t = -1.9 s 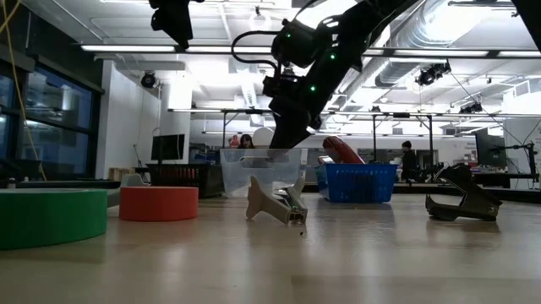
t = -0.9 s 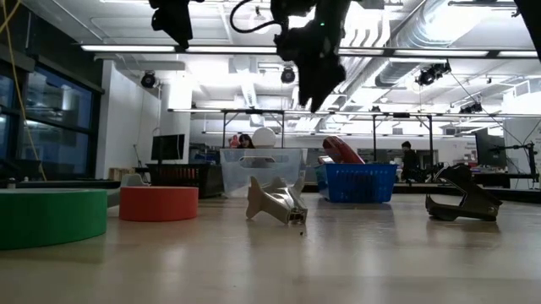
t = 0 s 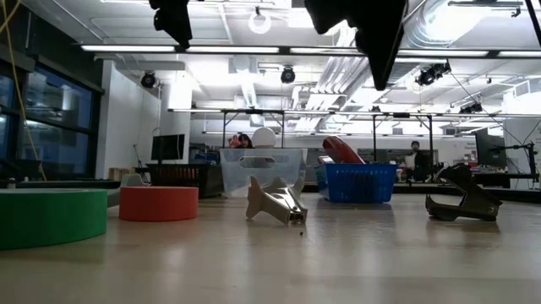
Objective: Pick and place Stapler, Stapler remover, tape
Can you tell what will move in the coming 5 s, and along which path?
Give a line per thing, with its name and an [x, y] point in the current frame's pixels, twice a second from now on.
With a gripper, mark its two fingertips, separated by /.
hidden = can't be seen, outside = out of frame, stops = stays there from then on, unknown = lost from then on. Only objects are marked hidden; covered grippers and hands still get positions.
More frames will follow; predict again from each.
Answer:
dark staple remover: [465, 194] [465, 194] [465, 194] [465, 194] [465, 194] [464, 194] [460, 195] [444, 183] [374, 124] [316, 103] [283, 114]
robot's right gripper: [382, 83]/[384, 91] [447, 119]/[436, 124] [526, 160]/[484, 158] [524, 221]/[485, 204] [502, 242]/[461, 223] [491, 244]/[450, 227] [459, 229]/[442, 221] [448, 217]/[439, 214] [365, 137]/[366, 142] [290, 96]/[295, 102] [269, 116]/[276, 122]

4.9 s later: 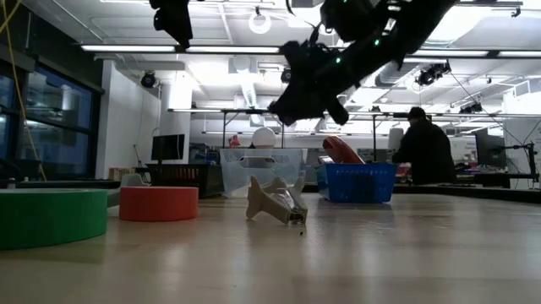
dark staple remover: [284, 110] [278, 129] [278, 129] [271, 182] stops
light grey staple remover: [127, 191] [127, 191] [127, 191] [127, 191] [127, 191] [127, 191] [127, 191] [127, 191] [127, 191] [127, 191] [150, 176]
robot's left gripper: [188, 48]/[191, 40] [188, 48]/[191, 40] [188, 48]/[191, 40] [187, 48]/[190, 41] [184, 49]/[187, 41] [169, 51]/[176, 42] [142, 75]/[146, 66] [124, 118]/[124, 106] [98, 162]/[101, 143] [119, 201]/[113, 200] [124, 210]/[119, 217]
robot's right gripper: [272, 111]/[278, 117] [266, 130]/[273, 135] [265, 130]/[273, 136] [263, 114]/[276, 125] [280, 62]/[291, 76] [327, 52]/[334, 66] [359, 58]/[363, 69] [387, 62]/[388, 71] [395, 62]/[395, 70] [396, 63]/[396, 70] [389, 31]/[381, 46]

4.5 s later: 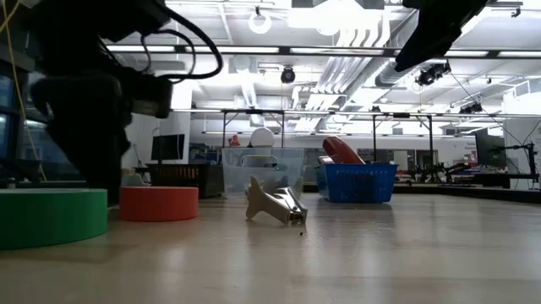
light grey staple remover: [127, 191] [150, 176] [173, 161] [207, 139] [248, 120] [259, 134] [254, 144] [251, 155] [251, 169] [251, 180] [251, 180]
robot's left gripper: [119, 201]/[113, 200] [124, 210]/[119, 217] [122, 207]/[120, 208] [203, 148]/[204, 147] [253, 123]/[256, 122] [252, 141]/[257, 139] [250, 156]/[257, 153] [245, 158]/[264, 151] [246, 138]/[265, 128] [213, 119]/[232, 108] [182, 105]/[201, 92]
robot's right gripper: [396, 63]/[396, 70] [389, 31]/[381, 46] [385, 26]/[377, 41] [384, 28]/[377, 43] [384, 28]/[377, 43] [384, 28]/[377, 43] [383, 30]/[377, 45] [383, 30]/[377, 45] [387, 34]/[382, 50] stops

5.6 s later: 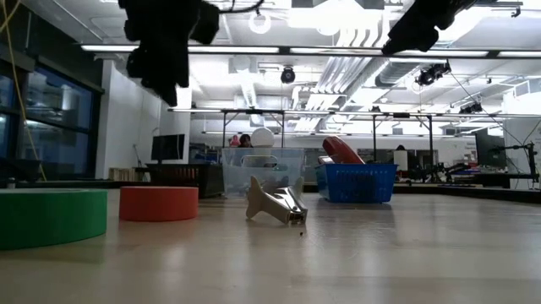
red tape roll: [159, 203] [159, 203] [159, 203] [159, 203] [148, 203] [149, 172] [166, 126] [195, 116] [200, 137] [204, 158] [204, 163]
robot's left gripper: [176, 104]/[186, 87] [162, 153]/[175, 136] [147, 185]/[156, 173] [144, 192]/[154, 186] [143, 206]/[149, 205] [133, 200]/[134, 199] [167, 134]/[169, 133] [185, 121]/[187, 121] [197, 133]/[200, 133] [196, 158]/[198, 159] [192, 162]/[195, 163]
robot's right gripper: [387, 39]/[382, 52] [389, 43]/[384, 57] [391, 45]/[385, 58] [391, 45]/[385, 58] [391, 46]/[386, 59] [392, 47]/[387, 60] [392, 49]/[387, 61] stops

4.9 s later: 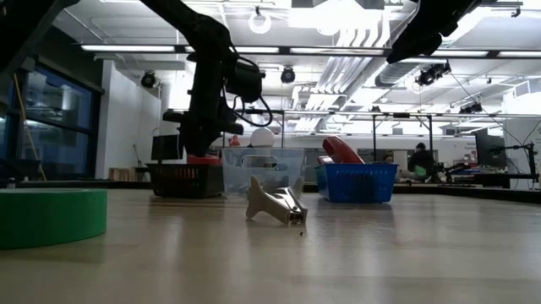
red tape roll: [204, 163] [203, 164] [195, 171] [193, 174] [191, 176] stops
robot's left gripper: [192, 162]/[195, 163] [192, 163]/[194, 164] [189, 171]/[191, 171] [184, 172]/[188, 173] [177, 170]/[188, 174] [173, 143]/[185, 146] [176, 116]/[186, 114] [160, 99]/[170, 96] [129, 81]/[139, 75] [113, 81]/[126, 71] [57, 126]/[76, 119]

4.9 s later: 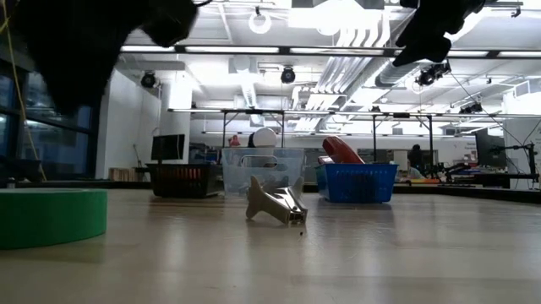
green tape roll: [46, 219] [40, 218] [37, 218] [67, 186] [124, 137] [150, 138] [176, 140] [192, 143] [196, 148] [196, 154] [195, 158]
robot's left gripper: [64, 109]/[83, 99] outside/[19, 192] outside/[14, 221] [21, 200]/[25, 202] [124, 128]/[129, 128] [172, 127]/[175, 127] [182, 140]/[184, 140] [184, 143]/[185, 143] [187, 151]/[189, 151] [186, 158]/[188, 158] [187, 158]/[189, 159]
robot's right gripper: [395, 47]/[393, 64] [401, 54]/[398, 71] [406, 56]/[400, 72] [407, 56]/[400, 71] [407, 56]/[400, 71] [406, 56]/[399, 71] [402, 60]/[398, 74] [397, 63]/[399, 77] [391, 61]/[395, 75] stops

